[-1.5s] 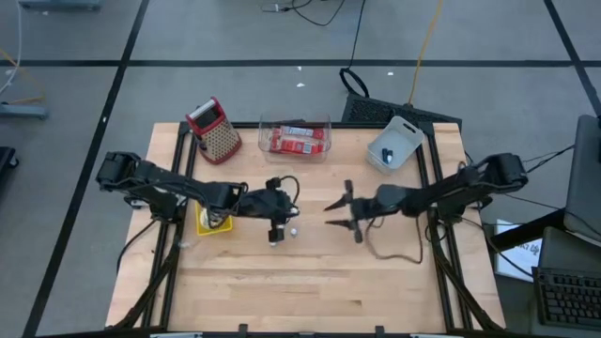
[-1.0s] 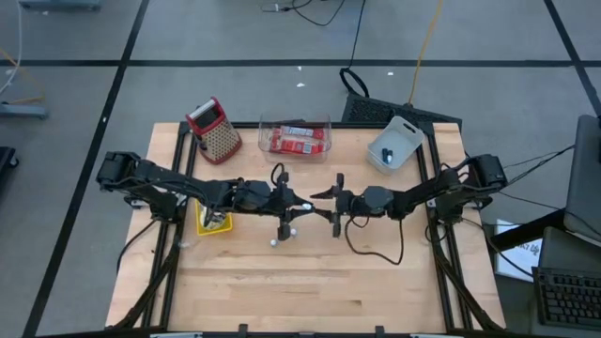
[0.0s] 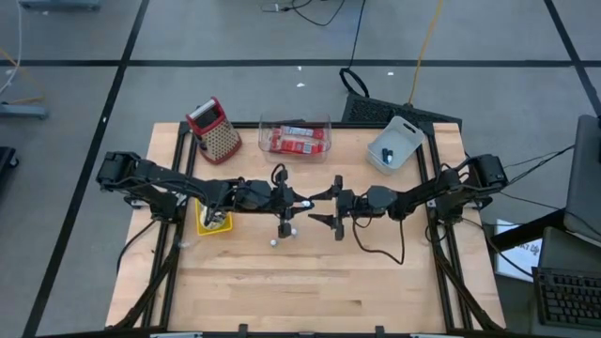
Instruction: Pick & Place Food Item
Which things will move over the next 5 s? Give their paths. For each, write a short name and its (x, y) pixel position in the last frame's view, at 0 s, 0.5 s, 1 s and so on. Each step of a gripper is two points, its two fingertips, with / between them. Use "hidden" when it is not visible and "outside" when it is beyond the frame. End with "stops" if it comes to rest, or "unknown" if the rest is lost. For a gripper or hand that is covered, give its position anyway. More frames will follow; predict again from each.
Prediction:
small dark bottle with white cap: (305, 204) (305, 204) (305, 204) (306, 205) (306, 205) (312, 194) (346, 171) (377, 147) (383, 148) hidden hidden
robot's left gripper: (312, 200)/(312, 205) (312, 200)/(312, 206) (311, 201)/(312, 206) (311, 200)/(313, 210) (308, 190)/(309, 210) (282, 179)/(284, 200) (264, 165)/(269, 183) (261, 160)/(267, 177) stops
robot's right gripper: (308, 213)/(309, 197) (308, 209)/(308, 199) (308, 206)/(308, 202) (308, 206)/(308, 202) (308, 206)/(308, 203) (311, 198)/(311, 195) (344, 174)/(345, 172) (376, 154)/(378, 152) (382, 156)/(384, 155) (381, 156)/(386, 154) (371, 153)/(377, 149)

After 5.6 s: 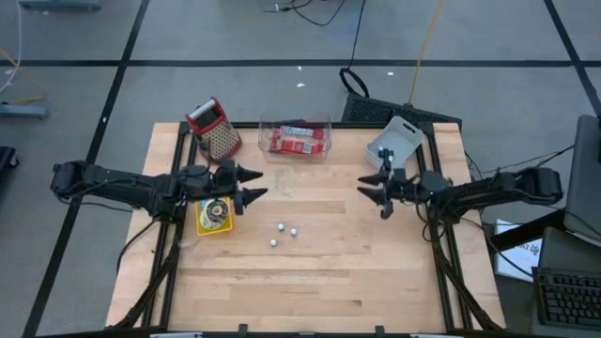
small dark bottle with white cap: (281, 228) (281, 228) (281, 228) (281, 228) (281, 227) (281, 226) (287, 223) (298, 217) stops
robot's left gripper: (264, 174)/(268, 189) (271, 207)/(273, 222) (278, 220)/(279, 235) (284, 220)/(286, 235) (282, 220)/(283, 231) (282, 222)/(283, 230) (289, 222)/(289, 226) (301, 212)/(301, 218) stops
robot's right gripper: (358, 187)/(358, 179) (357, 194)/(356, 185) (356, 193)/(356, 185) (356, 193)/(356, 185) (356, 194)/(356, 185) (356, 194)/(355, 186) (356, 194)/(355, 186) (347, 200)/(347, 191) (313, 216)/(313, 204) (301, 223)/(301, 206) (299, 219)/(299, 209)

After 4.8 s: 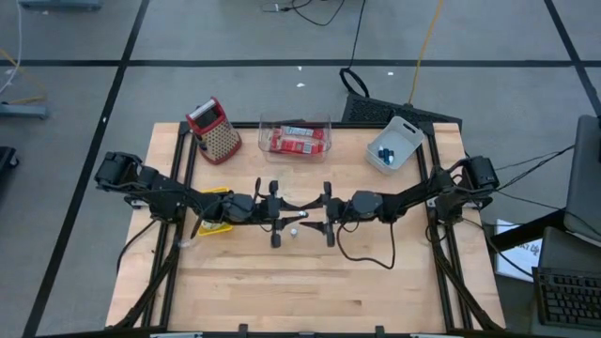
small dark bottle with white cap: (301, 214) (301, 214) (302, 214) (305, 212) (318, 196) (350, 169) (375, 147) hidden hidden hidden (377, 155)
robot's left gripper: (305, 210)/(305, 215) (305, 210)/(305, 215) (305, 208)/(305, 215) (303, 199)/(306, 218) (283, 189)/(286, 208) (272, 187)/(276, 203) (272, 187)/(276, 203) (272, 187)/(276, 203) (272, 187)/(276, 203) (274, 197)/(276, 212) (275, 213)/(275, 228)
robot's right gripper: (299, 220)/(299, 207) (299, 217)/(299, 211) (299, 216)/(299, 211) (301, 216)/(300, 211) (312, 195)/(313, 190) (349, 154)/(351, 151) (375, 150)/(378, 148) (379, 149)/(384, 147) (375, 144)/(382, 141) (359, 165)/(359, 159) (357, 168)/(358, 162)

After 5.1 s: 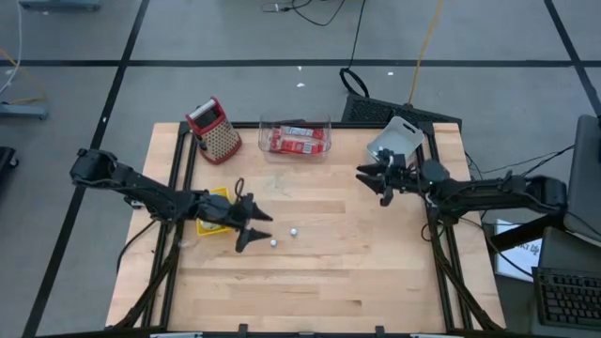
robot's left gripper: (274, 220)/(273, 235) (271, 231)/(272, 248) (271, 234)/(274, 250) (275, 236)/(278, 252) (277, 241)/(278, 250) (287, 242)/(288, 247) (300, 223)/(300, 229) (305, 222)/(305, 228) stops
robot's right gripper: (357, 171)/(357, 165) (356, 188)/(355, 181) (357, 196)/(356, 188) (358, 198)/(356, 190) (358, 198)/(356, 190) (357, 207)/(354, 198) (317, 220)/(316, 212) (302, 229)/(300, 216) (301, 226)/(300, 216) stops

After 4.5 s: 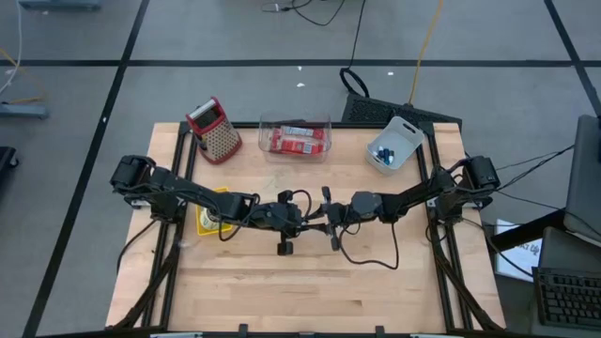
small dark bottle with white cap: hidden hidden (307, 223) (312, 218) (319, 209) (320, 205) (320, 203) (321, 207) (321, 210) (321, 215) (322, 215)
robot's left gripper: (309, 222)/(310, 227) (309, 222)/(310, 227) (312, 224)/(312, 229) (325, 215)/(325, 221) (332, 210)/(331, 216) (332, 205)/(332, 210) (332, 202)/(332, 207) (332, 209)/(331, 214) (332, 208)/(331, 217) (332, 195)/(332, 213) (321, 174)/(322, 194)
robot's right gripper: (301, 223)/(301, 219) (301, 224)/(301, 215) (304, 228)/(303, 217) (325, 223)/(327, 211) (327, 218)/(331, 204) (326, 202)/(332, 192) (323, 211)/(329, 202) (320, 211)/(323, 205) (320, 211)/(323, 206) (318, 214)/(320, 209) (317, 218)/(318, 214)

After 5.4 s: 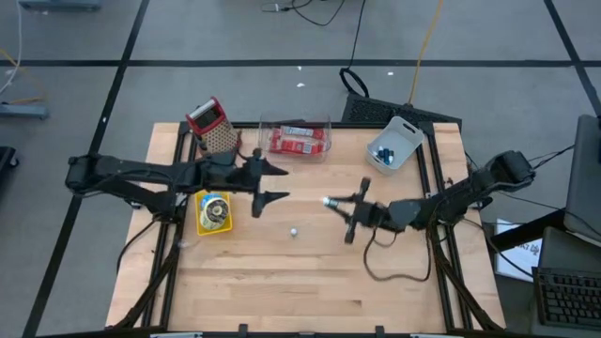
small dark bottle with white cap: (330, 202) (378, 148) (393, 144) hidden hidden hidden (393, 157) stops
robot's left gripper: (290, 172)/(291, 192) (271, 177)/(272, 195) (272, 179)/(272, 197) (272, 179)/(272, 198) (272, 179)/(273, 197) (272, 185)/(272, 202) (278, 220)/(277, 237) (292, 225)/(293, 241) (294, 224)/(297, 239) (296, 226)/(297, 234) (302, 223)/(303, 228)
robot's right gripper: (326, 203)/(328, 199) (373, 147)/(376, 145) (389, 141)/(393, 140) (389, 141)/(395, 139) (380, 139)/(389, 135) (366, 166)/(366, 157) (364, 184)/(363, 173) (365, 200)/(362, 189) (365, 206)/(362, 195) (361, 203)/(359, 193) (348, 207)/(348, 196)

